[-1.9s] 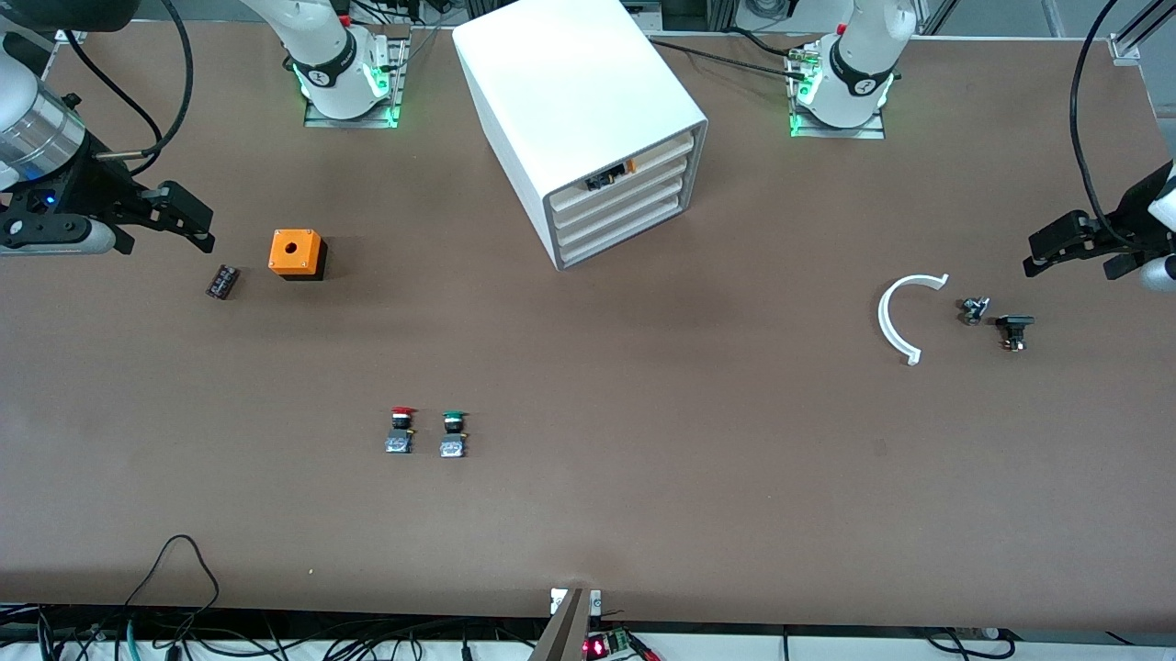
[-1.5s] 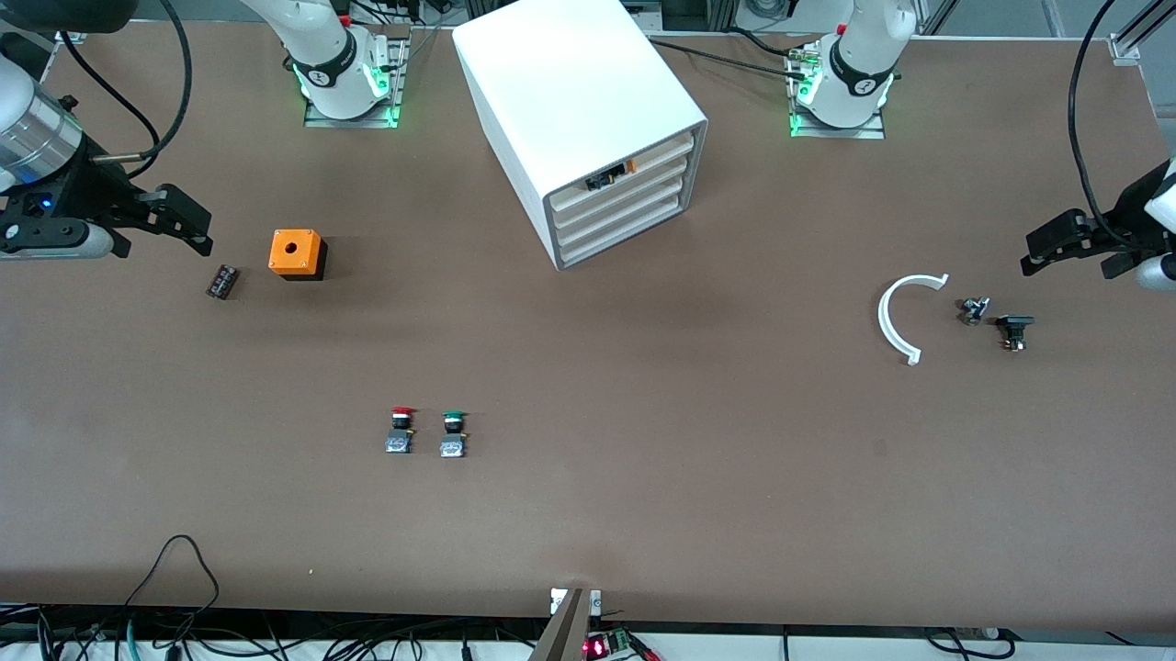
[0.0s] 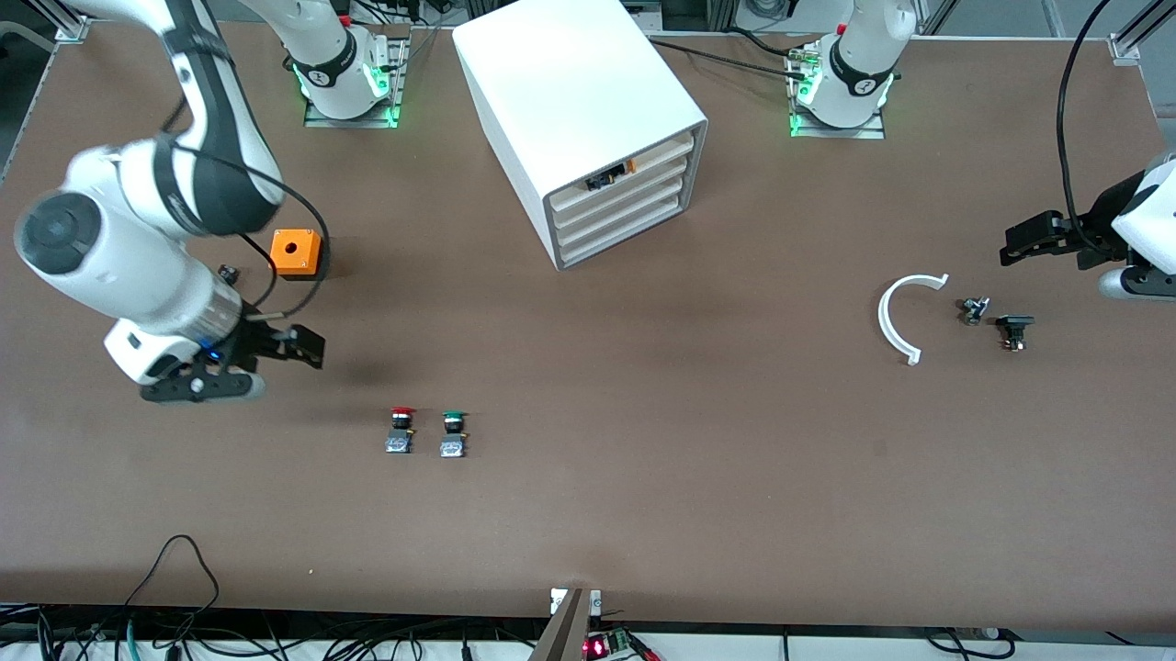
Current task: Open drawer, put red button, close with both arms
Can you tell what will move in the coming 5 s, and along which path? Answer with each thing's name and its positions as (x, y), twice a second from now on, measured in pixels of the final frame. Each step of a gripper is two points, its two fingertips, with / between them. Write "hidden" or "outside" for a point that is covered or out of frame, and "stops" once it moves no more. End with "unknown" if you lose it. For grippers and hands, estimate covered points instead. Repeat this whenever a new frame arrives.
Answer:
red push button: (399, 432) (399, 432) (399, 432) (399, 432) (399, 432) (399, 432) (399, 432) (395, 427) (411, 406) (428, 381) (478, 354)
white drawer: (595, 143) (595, 143) (595, 143) (595, 143) (595, 143) (595, 143) (595, 143) (595, 143) (595, 143) (635, 204) (656, 237)
robot's left gripper: (1004, 259)/(1075, 263) (978, 241)/(1047, 248) (893, 209)/(945, 225) (812, 214)/(854, 234) (737, 219)/(772, 244) (680, 234)/(710, 258) (639, 208)/(661, 229) (624, 188)/(641, 205) (623, 192)/(629, 198) (671, 253)/(676, 258) (699, 294)/(707, 304)
robot's right gripper: (255, 367)/(316, 363) (303, 396)/(359, 391) (339, 416)/(391, 411) (370, 432)/(418, 427) (372, 446)/(418, 441) (387, 448)/(407, 446) (386, 451)/(407, 448) (381, 442)/(402, 443) (396, 420)/(417, 425) (401, 391)/(423, 401) (454, 359)/(474, 372)

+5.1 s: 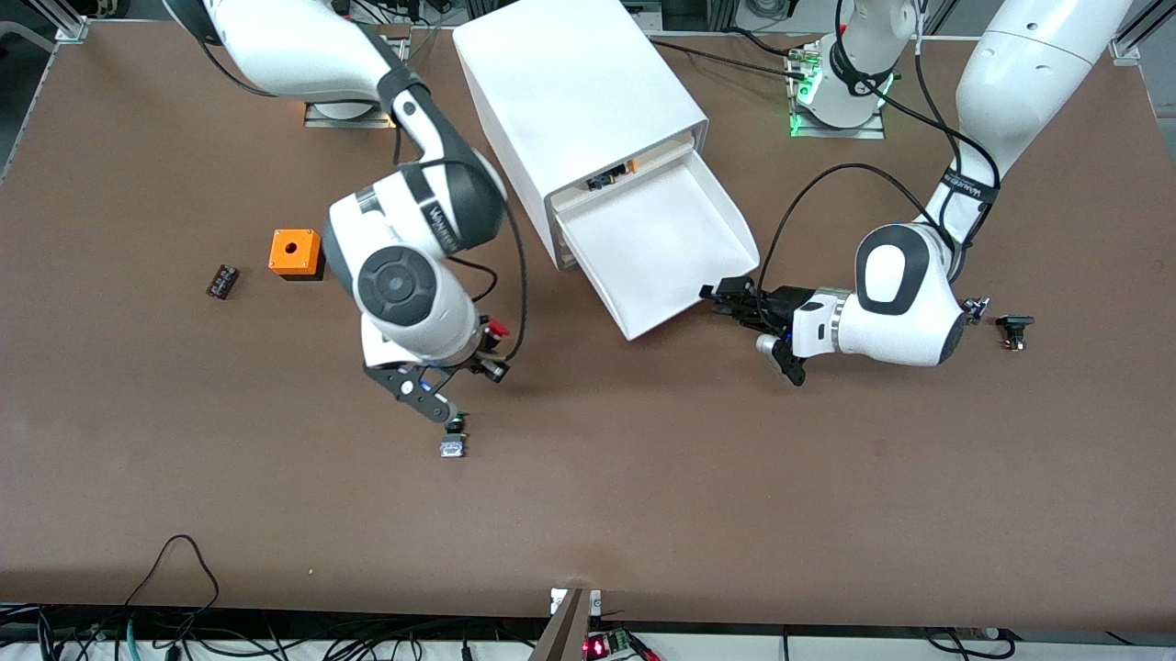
red push button: (489, 349) (563, 306) (625, 277) (656, 280) (661, 293) (662, 298) (663, 301) (663, 301) (661, 299) (646, 282) (622, 244)
white drawer: (658, 241) (658, 241) (658, 241) (658, 241) (658, 241) (658, 241) (658, 241) (658, 241) (656, 239) (642, 222) (618, 186)
robot's left gripper: (700, 293)/(712, 307) (762, 292)/(794, 321) (862, 336)/(917, 357) (941, 356)/(1007, 372) (947, 368)/(1014, 371) (938, 368)/(1003, 365) (865, 364)/(924, 361) (761, 372)/(810, 356) (690, 343)/(736, 321) (652, 309)/(698, 291) (623, 266)/(670, 252)
robot's right gripper: (464, 353)/(484, 367) (532, 309)/(551, 325) (599, 280)/(616, 297) (635, 286)/(649, 303) (642, 293)/(655, 309) (632, 286)/(662, 324) (578, 306)/(621, 343) (459, 355)/(517, 375) (375, 400)/(431, 408) (317, 410)/(373, 415) (244, 403)/(303, 407)

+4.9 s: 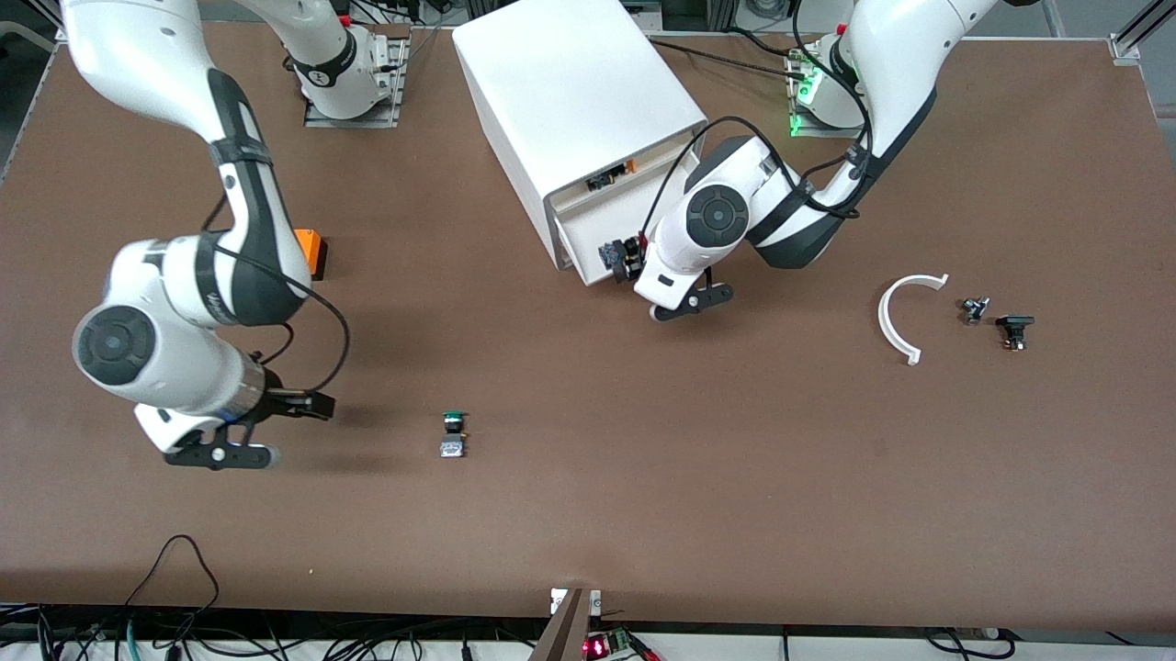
red push button: (625, 250) (611, 226) (603, 211) (599, 206) stops
white drawer: (621, 191) (607, 167) (599, 153) (596, 147) stops
robot's left gripper: (626, 274)/(673, 259) (615, 250)/(663, 237) (607, 236)/(654, 225) (602, 229)/(650, 218) (600, 225)/(648, 215) (675, 296)/(729, 287) (801, 313)/(867, 319) (915, 300)/(989, 309) (967, 270)/(1042, 273) (963, 264)/(1038, 269) (959, 263)/(1035, 270)
robot's right gripper: (262, 409)/(320, 413) (198, 362)/(261, 365) (152, 290)/(221, 292) (138, 272)/(210, 274) (136, 259)/(208, 260) (131, 258)/(205, 259) (132, 258)/(205, 259) (128, 261)/(203, 261) stops

